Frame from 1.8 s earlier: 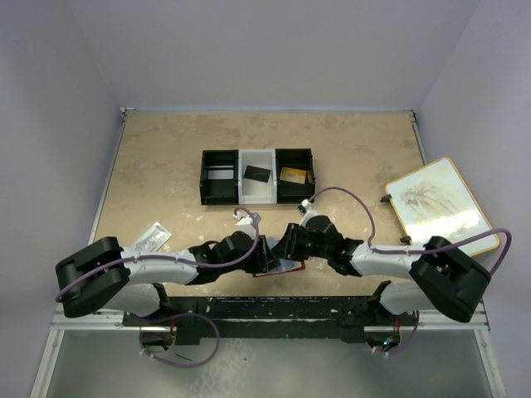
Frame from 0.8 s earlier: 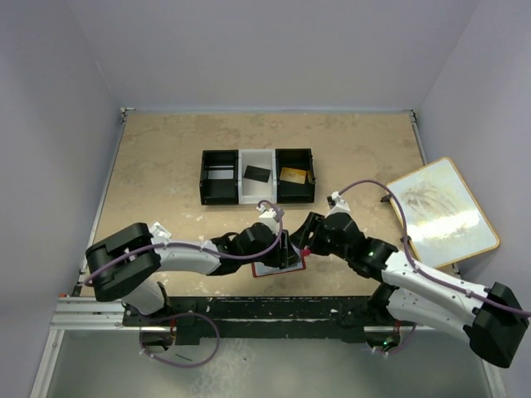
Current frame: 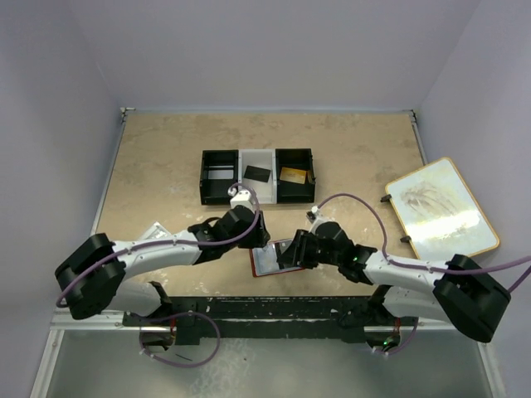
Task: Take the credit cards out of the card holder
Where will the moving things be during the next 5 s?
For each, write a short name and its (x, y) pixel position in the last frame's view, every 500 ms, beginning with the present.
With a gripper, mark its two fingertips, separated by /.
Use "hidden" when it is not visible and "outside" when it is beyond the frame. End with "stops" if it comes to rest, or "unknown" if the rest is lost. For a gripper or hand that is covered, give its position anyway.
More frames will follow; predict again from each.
robot's left gripper: (255, 236)/(269, 237) (258, 250)/(268, 250) (261, 258)/(268, 260) (263, 258)/(267, 258) (262, 257)/(266, 257) (255, 257)/(263, 258) (257, 261)/(262, 262) (258, 261)/(261, 262) (260, 259)/(263, 260) stops
robot's right gripper: (278, 259)/(284, 260) (275, 259)/(279, 260) (275, 259)/(278, 259) (275, 260)/(276, 260) (277, 261)/(277, 261) (276, 258)/(277, 259) (275, 255)/(277, 256) (273, 254)/(274, 254) (277, 255)/(277, 255) (283, 255)/(283, 255) (283, 253)/(286, 254)

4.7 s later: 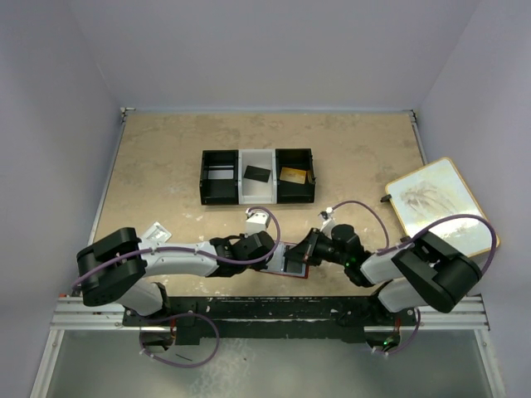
robot's right gripper: (284, 253)/(285, 253) (278, 252)/(281, 254) (278, 251)/(278, 251) (282, 256)/(282, 256) (286, 253)/(286, 253) (280, 270)/(281, 270) (277, 269)/(278, 270) (274, 267)/(275, 268) stops

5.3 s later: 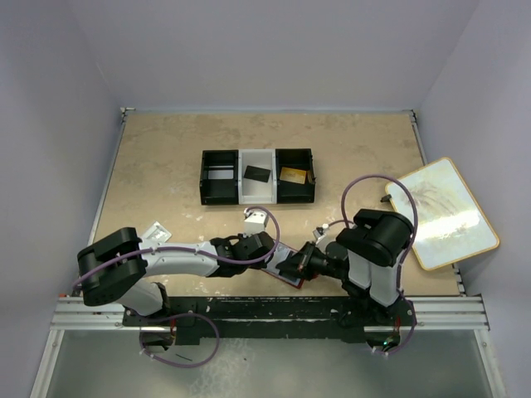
silver credit card: (280, 260) (289, 250) (294, 254) (295, 252) (294, 254) (292, 253) (292, 253) (294, 223) (273, 183) (233, 163) hidden
robot's left gripper: (261, 258)/(263, 258) (259, 259)/(260, 259) (254, 260)/(256, 260) (280, 247)/(288, 248) (285, 255)/(292, 256) (283, 258)/(287, 259) (283, 259)/(286, 259) (264, 231)/(274, 231) (177, 207)/(203, 199) (138, 205)/(165, 192) (125, 205)/(152, 189)
robot's right gripper: (276, 265)/(276, 265) (287, 257)/(287, 257) (295, 263)/(295, 263) (294, 259)/(294, 259) (294, 266)/(294, 266) (291, 256)/(293, 256) (289, 254)/(290, 254) (297, 221)/(297, 221) (277, 182)/(277, 182) (228, 163)/(228, 163) (220, 165)/(220, 165)

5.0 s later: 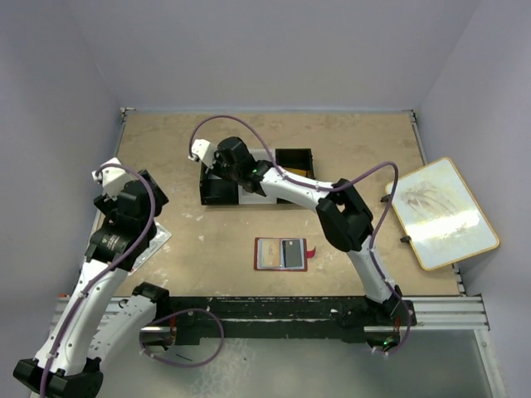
robot's right gripper: (220, 166)/(220, 166) (224, 170)/(224, 170) (226, 167)/(226, 167) (227, 171)/(227, 171) (225, 171)/(225, 168) (224, 177)/(224, 167) (220, 177)/(222, 164) (252, 144)/(255, 142) (258, 182)/(260, 181) stops

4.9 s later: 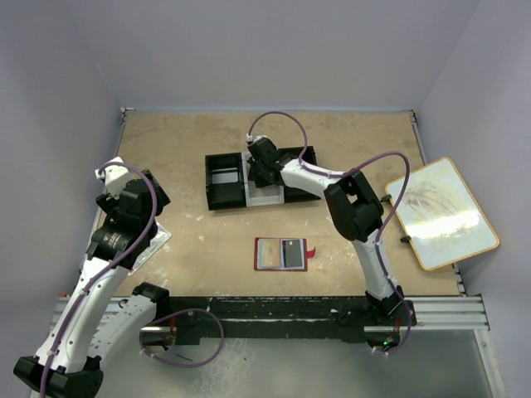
robot's left gripper: (127, 205)/(155, 189) (127, 205)/(155, 189) (127, 205)/(154, 189) (127, 205)/(154, 189) (137, 203)/(165, 190) (201, 204)/(222, 204) (238, 219)/(258, 223) (263, 232)/(283, 241) (268, 228)/(287, 238) (262, 240)/(279, 248) (260, 258)/(276, 264)
robot's right gripper: (259, 183)/(261, 182) (260, 181)/(262, 180) (265, 177)/(267, 176) (262, 176)/(265, 174) (276, 186)/(283, 185) (296, 260)/(301, 261) (296, 259)/(302, 260) (295, 267)/(301, 267) (294, 275)/(300, 276) (292, 257)/(299, 259) (284, 243)/(292, 243)

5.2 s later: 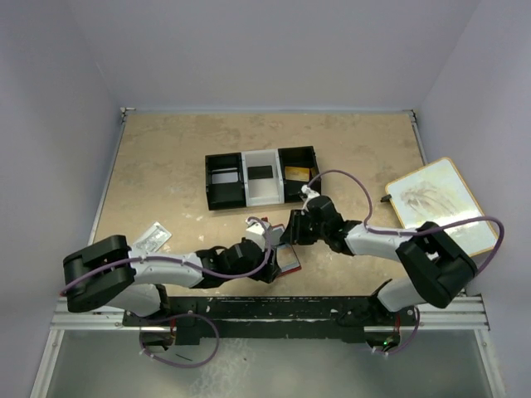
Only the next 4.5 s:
robot's left gripper: (265, 265)/(280, 271) (254, 256)/(271, 261) (261, 234)/(275, 237) (265, 231)/(275, 235) (263, 233)/(270, 235) (261, 232)/(268, 234) stops
robot's right gripper: (281, 239)/(288, 238) (283, 227)/(291, 227) (274, 243)/(279, 244) (276, 246)/(279, 248) (276, 244)/(279, 247) (276, 242)/(278, 244) (273, 242)/(275, 244) stops

